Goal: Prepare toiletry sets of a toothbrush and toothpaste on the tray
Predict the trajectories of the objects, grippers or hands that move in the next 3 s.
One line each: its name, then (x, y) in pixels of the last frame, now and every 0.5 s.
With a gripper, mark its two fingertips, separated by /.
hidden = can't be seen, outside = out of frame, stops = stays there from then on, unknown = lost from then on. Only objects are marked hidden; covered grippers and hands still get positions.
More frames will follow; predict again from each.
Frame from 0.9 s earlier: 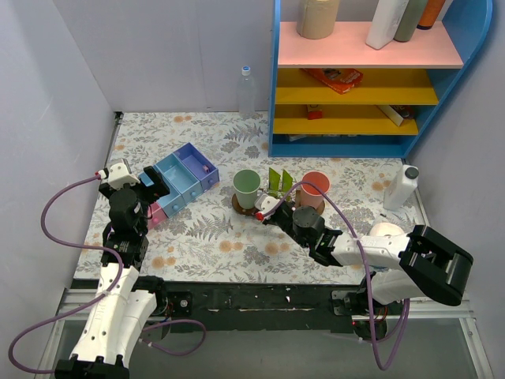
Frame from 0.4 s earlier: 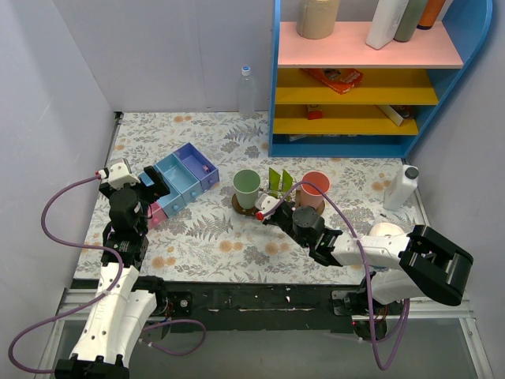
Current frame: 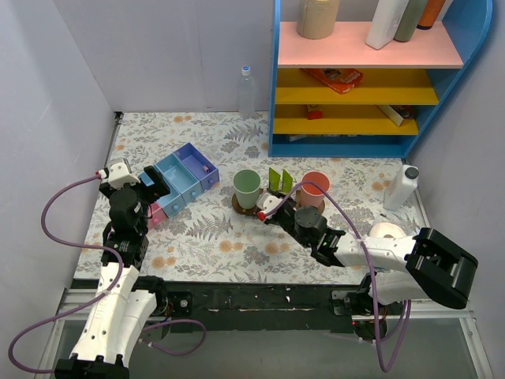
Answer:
robot's left gripper: (129, 182)/(159, 172) (130, 182)/(159, 172) (130, 182)/(160, 172) (130, 182)/(159, 172) (131, 185)/(160, 173) (126, 172)/(154, 158) (121, 170)/(150, 156)
robot's right gripper: (259, 198)/(267, 189) (257, 201)/(270, 183) (256, 201)/(273, 179) (267, 179)/(288, 159) (322, 158)/(348, 152) (353, 167)/(382, 167) (362, 172)/(392, 173)

